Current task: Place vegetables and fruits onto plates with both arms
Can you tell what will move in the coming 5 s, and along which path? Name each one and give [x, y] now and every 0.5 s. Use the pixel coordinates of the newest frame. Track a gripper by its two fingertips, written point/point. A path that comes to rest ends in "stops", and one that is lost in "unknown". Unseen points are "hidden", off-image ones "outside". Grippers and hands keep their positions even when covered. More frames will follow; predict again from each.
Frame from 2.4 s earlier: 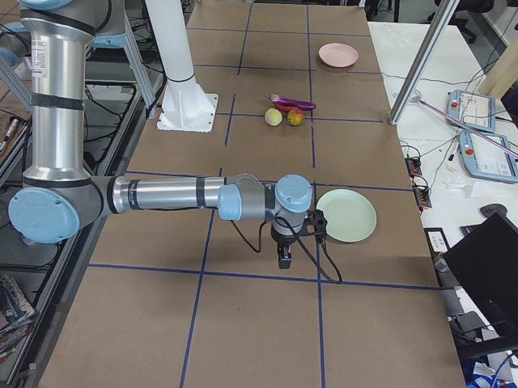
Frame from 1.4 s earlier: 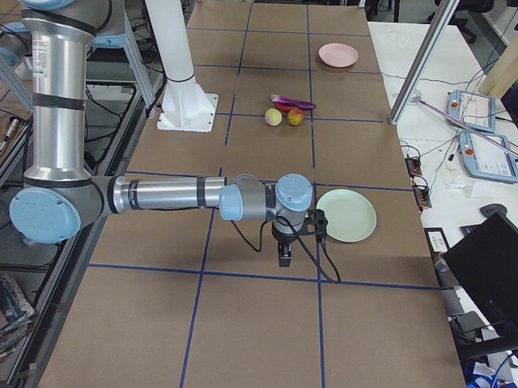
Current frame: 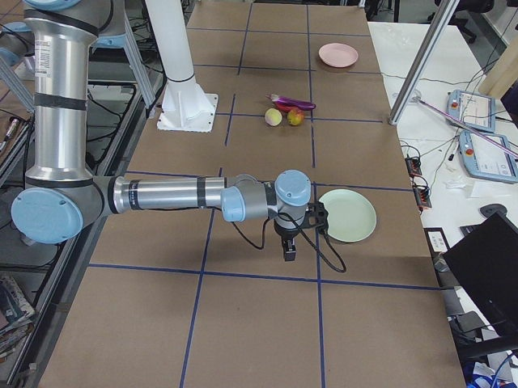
yellow-green peach: [274, 117] hidden hidden hidden hidden [274, 117] [275, 118] [276, 119] [290, 136] [315, 168] [336, 196]
robot's left gripper: outside outside outside outside outside outside outside outside [290, 2]/[284, 8] [296, 19]/[291, 24] [298, 48]/[294, 54]
robot's right gripper: [283, 230]/[287, 256] [289, 203]/[290, 227] [303, 160]/[300, 181] [294, 125]/[287, 142] [281, 112]/[271, 126] [282, 109]/[270, 121] [281, 108]/[269, 120] [280, 113]/[270, 122] [281, 119]/[273, 128] [311, 150]/[307, 160] [342, 196]/[341, 209]

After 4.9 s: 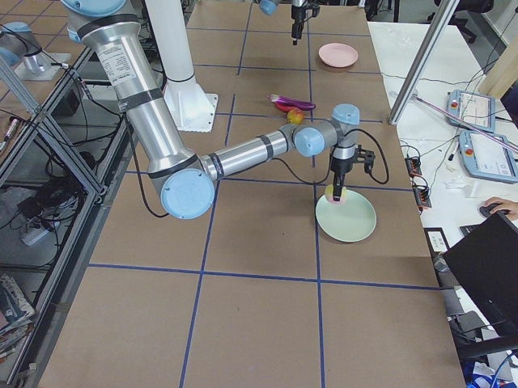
yellow-green peach: [335, 193] [339, 206] [343, 218] [346, 230] stops
purple eggplant: [292, 103] [292, 103] [292, 103] [294, 101] [304, 87] [315, 74] [329, 56] [337, 48] stops
robot's left gripper: [298, 40]/[294, 45] [295, 75]/[292, 82] [286, 91]/[283, 99] [284, 97]/[282, 105] [286, 98]/[285, 101] [305, 74]/[305, 76] [323, 50]/[324, 53] [327, 51]/[328, 54] [328, 50]/[330, 55] [331, 46]/[336, 54] [332, 46]/[337, 54]
robot's right gripper: [337, 185]/[335, 197] [346, 215]/[345, 228] [348, 212]/[347, 230] [349, 209]/[348, 227] [348, 203]/[347, 221] [344, 173]/[342, 192] [320, 127]/[313, 144] [308, 106]/[299, 122] [303, 97]/[294, 112] [301, 96]/[290, 108] [294, 102]/[284, 113]

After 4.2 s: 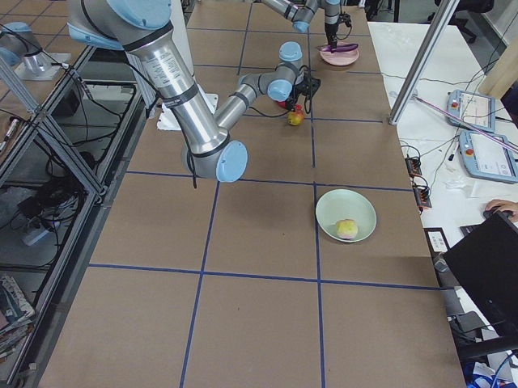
red-yellow pomegranate: [295, 117] [295, 117] [295, 117] [295, 117] [299, 121] [315, 134] [330, 148] [345, 169] [351, 194] [351, 209] [351, 209]
red chili pepper: [287, 106] [287, 106] [287, 106] [287, 106] [287, 106] [287, 106] [287, 106] [287, 106] [287, 106] [288, 105] [301, 94]
robot's left gripper: [329, 47]/[332, 55] [332, 46]/[336, 54] [333, 46]/[338, 54] [330, 51]/[335, 57] [320, 60]/[326, 64] [300, 73]/[305, 76] [289, 88]/[287, 93] [293, 93]/[286, 99] [289, 99]/[282, 107] [291, 102]/[284, 109] [292, 104]/[288, 108]
robot's right gripper: [303, 96]/[293, 110] [298, 97]/[287, 109] [294, 104]/[284, 115] [298, 108]/[288, 119] [301, 113]/[291, 123] [303, 113]/[294, 123] [329, 131]/[321, 142] [348, 171]/[344, 183] [355, 197]/[352, 210] [355, 199]/[353, 214] [355, 199]/[353, 214]

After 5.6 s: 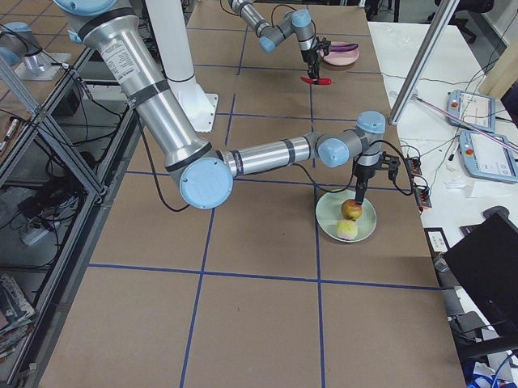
red chili pepper: [316, 81] [322, 72] [329, 64] [335, 57] stops
robot's left gripper: [316, 85]/[315, 87] [331, 55]/[333, 57] [338, 52]/[340, 55] [341, 49]/[344, 54] [338, 43]/[343, 52] [316, 34]/[317, 40] [301, 10]/[298, 17] outside/[290, 0] outside stops
robot's right gripper: [361, 187]/[358, 204] [353, 178]/[349, 198] [346, 173]/[340, 192] [344, 170]/[338, 190] [336, 161]/[330, 180] [320, 171]/[315, 192] [294, 205]/[292, 230] [269, 226]/[267, 253] [251, 234]/[249, 262] [257, 228]/[256, 256] [262, 220]/[262, 248]

